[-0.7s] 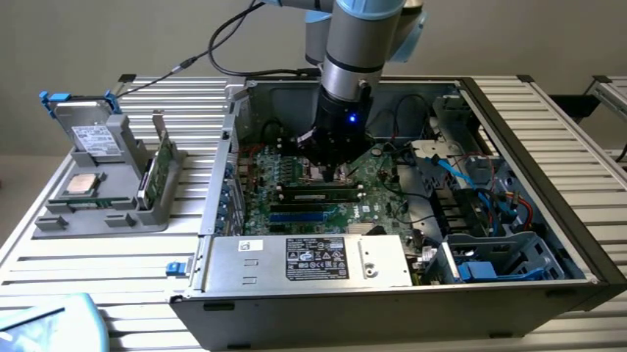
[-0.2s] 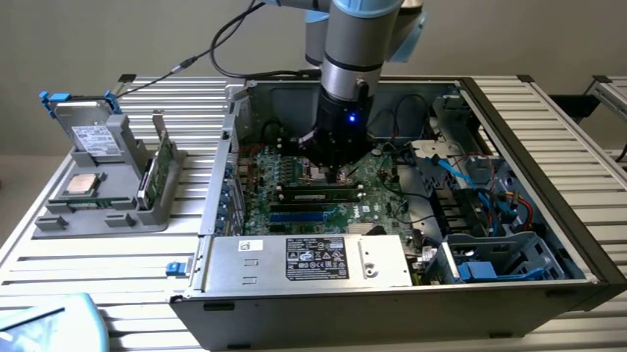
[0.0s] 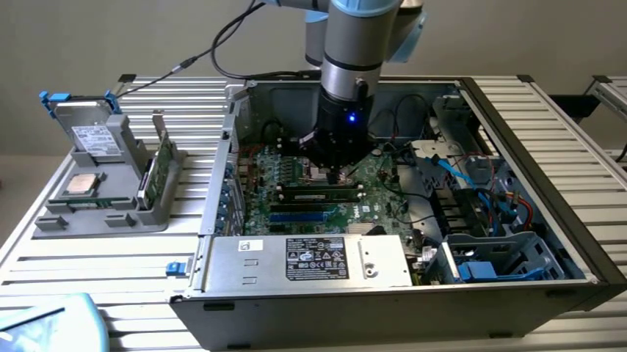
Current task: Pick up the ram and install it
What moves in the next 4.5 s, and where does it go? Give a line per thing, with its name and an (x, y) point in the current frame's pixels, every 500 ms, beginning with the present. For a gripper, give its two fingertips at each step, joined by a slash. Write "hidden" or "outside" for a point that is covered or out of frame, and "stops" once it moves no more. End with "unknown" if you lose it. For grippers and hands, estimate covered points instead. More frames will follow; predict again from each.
robot gripper: (330, 184)/(336, 184) (333, 186)/(339, 186) (334, 187)/(340, 187) (332, 187)/(338, 187) (330, 187)/(336, 187) (328, 188)/(334, 188) (326, 188)/(332, 188) (323, 189)/(329, 189) (321, 189)/(326, 189) (318, 190)/(324, 190)

